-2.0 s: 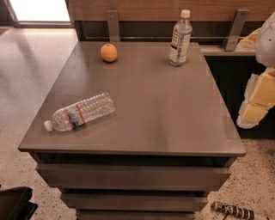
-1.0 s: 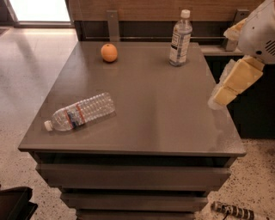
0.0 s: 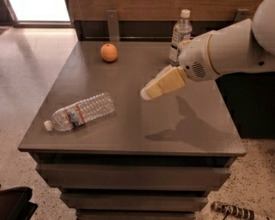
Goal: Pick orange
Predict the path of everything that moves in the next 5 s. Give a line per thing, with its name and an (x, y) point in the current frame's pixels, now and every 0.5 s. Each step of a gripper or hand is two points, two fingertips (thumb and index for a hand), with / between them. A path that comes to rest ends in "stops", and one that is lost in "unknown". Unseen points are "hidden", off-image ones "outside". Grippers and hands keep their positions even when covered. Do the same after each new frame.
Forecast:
robot gripper: (144, 95)/(179, 45) (137, 74)/(177, 34) (136, 64)/(176, 28) (125, 65)/(163, 33) (116, 65)/(150, 37) (110, 64)/(140, 40) (101, 64)/(130, 44) (101, 62)/(128, 43) (101, 60)/(127, 42) (100, 58)/(124, 41) (98, 56)/(121, 41)
human hand on the right: outside outside (59, 19)/(63, 23) (29, 28)/(33, 32) (7, 31)/(12, 36) (0, 40)/(2, 44) outside outside outside outside outside

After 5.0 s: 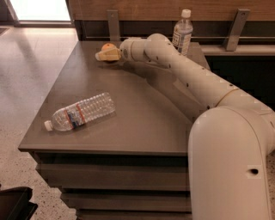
orange: (109, 53) (109, 53) (109, 52) (109, 52) (109, 52) (109, 52) (109, 52) (109, 52) (109, 52) (109, 51) (110, 47)
robot gripper: (98, 56)/(121, 41) (94, 57)/(118, 43) (95, 54)/(114, 44) (98, 52)/(111, 45) (98, 52)/(110, 45) (98, 52)/(110, 45) (98, 52)/(110, 45) (98, 52)/(110, 45) (98, 52)/(110, 45) (98, 51)/(110, 44) (99, 48)/(111, 40)

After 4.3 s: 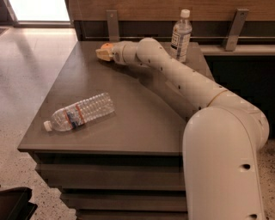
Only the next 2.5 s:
orange: (109, 52) (110, 48) (110, 45) (112, 40) (119, 35) (122, 28)
robot gripper: (98, 52)/(110, 45) (98, 49)/(111, 42) (99, 46)/(112, 38) (101, 41)/(114, 34) (108, 37)/(122, 28) (110, 30)/(126, 21)

